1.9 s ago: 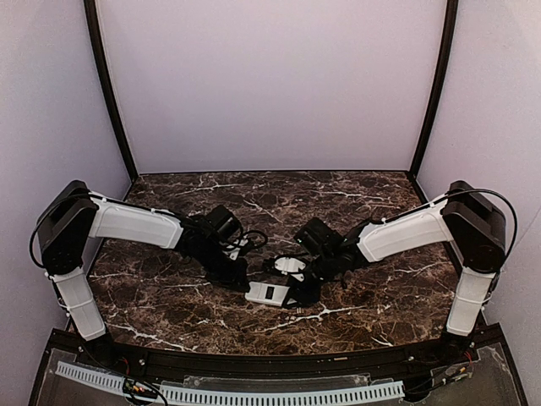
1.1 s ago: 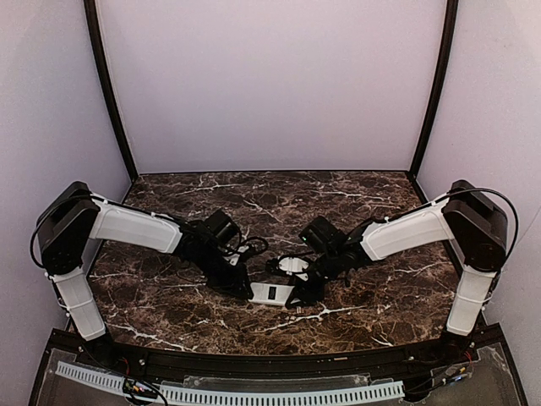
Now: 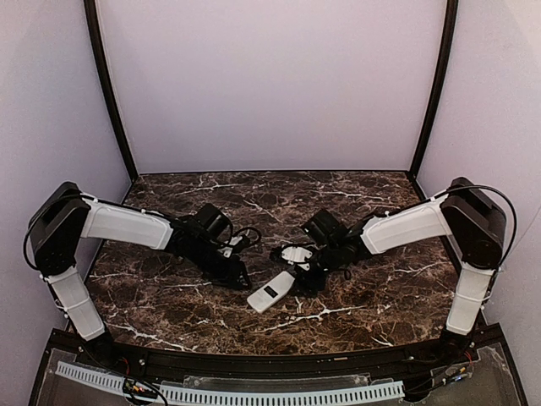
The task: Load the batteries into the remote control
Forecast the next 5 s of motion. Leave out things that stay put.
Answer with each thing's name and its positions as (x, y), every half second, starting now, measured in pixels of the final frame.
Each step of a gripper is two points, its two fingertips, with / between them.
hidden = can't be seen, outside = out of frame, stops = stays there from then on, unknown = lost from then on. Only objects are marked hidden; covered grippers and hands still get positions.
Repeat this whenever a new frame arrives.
white remote control with red keypad: (270, 292) (270, 290) (270, 290) (270, 290) (271, 291) (272, 282) (271, 264) (269, 265) (269, 267) (268, 265) (277, 267)
left gripper: (247, 288)/(250, 284) (247, 289)/(252, 285) (262, 298)/(272, 288) (273, 302)/(284, 284) (276, 297)/(286, 282) (273, 286)/(285, 273) (269, 270)/(284, 263) (267, 273)/(283, 267) (264, 278)/(281, 270) stops
right gripper: (298, 293)/(295, 279) (292, 284)/(299, 275) (305, 262)/(324, 270) (318, 236)/(339, 253) (325, 231)/(346, 248) (325, 229)/(345, 244) (316, 231)/(331, 241) (303, 239)/(312, 246) (288, 246)/(294, 254) (284, 247)/(288, 256) (295, 251)/(293, 259)

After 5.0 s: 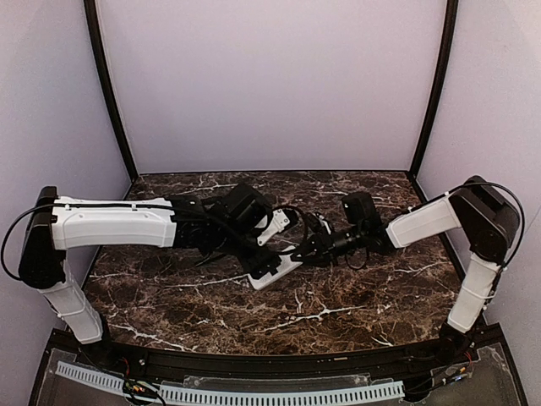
white remote control with red keypad: (276, 267) (286, 256) (285, 253) (285, 250) hidden hidden (268, 254) (270, 260) (268, 269) (266, 272) (265, 272)
left gripper: (262, 277)/(279, 267) (275, 273)/(284, 261) (277, 269)/(286, 253) (281, 265)/(280, 249) (280, 269)/(282, 255) (274, 263)/(276, 252) (267, 256)/(270, 250) (265, 260)/(269, 254) (263, 267)/(268, 262) (260, 266)/(266, 261) (239, 255)/(244, 249)
right gripper: (294, 251)/(292, 260) (303, 245)/(305, 252) (303, 244)/(303, 251) (304, 240)/(308, 251) (315, 225)/(320, 250) (321, 222)/(327, 243) (327, 219)/(333, 235) (329, 218)/(336, 232) (328, 219)/(336, 233) (328, 221)/(336, 234) (332, 226)/(339, 235)

